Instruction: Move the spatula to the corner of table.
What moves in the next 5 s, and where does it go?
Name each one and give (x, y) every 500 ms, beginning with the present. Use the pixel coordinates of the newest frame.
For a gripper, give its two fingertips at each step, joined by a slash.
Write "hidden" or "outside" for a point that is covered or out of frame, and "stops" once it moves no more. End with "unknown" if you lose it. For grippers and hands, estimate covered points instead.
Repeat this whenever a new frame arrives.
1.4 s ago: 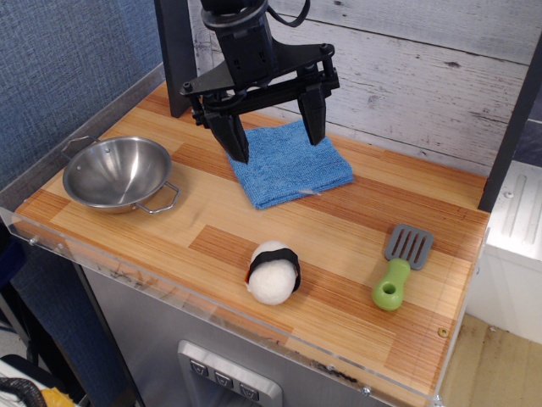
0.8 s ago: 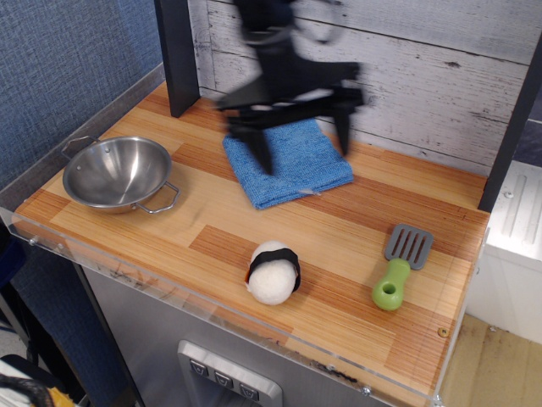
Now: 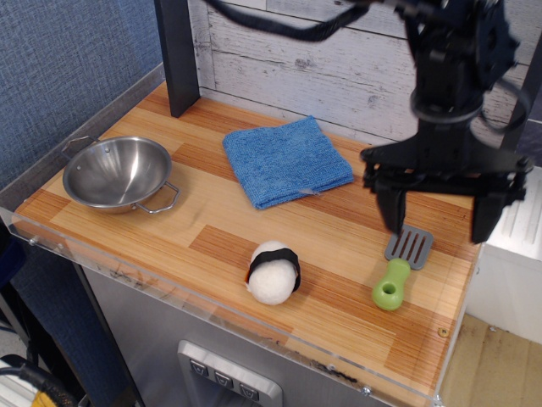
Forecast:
green-handled grey spatula: (402, 265) (402, 265) (402, 265) (404, 267) (405, 252) (406, 233) (337, 190) (255, 147) (216, 129) (201, 124) (196, 130)
black robot gripper: (395, 234)/(479, 242) (372, 248)/(451, 257) (371, 274)/(447, 288) (377, 295)/(439, 311) (379, 285)/(432, 298) (380, 268)/(426, 276) (318, 224)/(360, 225) (244, 178)/(282, 173) (208, 158)/(244, 151) (195, 151)/(228, 143) (190, 156)/(222, 149)

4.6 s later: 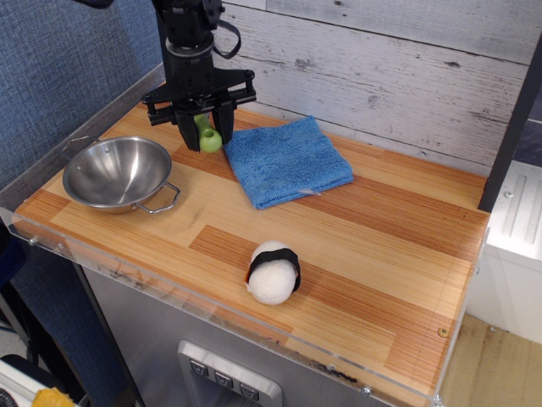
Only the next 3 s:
green-handled grey spatula: (200, 125) (195, 132) stops
black robot gripper: (194, 151)/(227, 143) (189, 157)/(221, 150) (186, 158)/(223, 149) (184, 139)/(231, 128) (181, 120)/(239, 106) (202, 75)/(266, 57) (211, 58)/(276, 38)

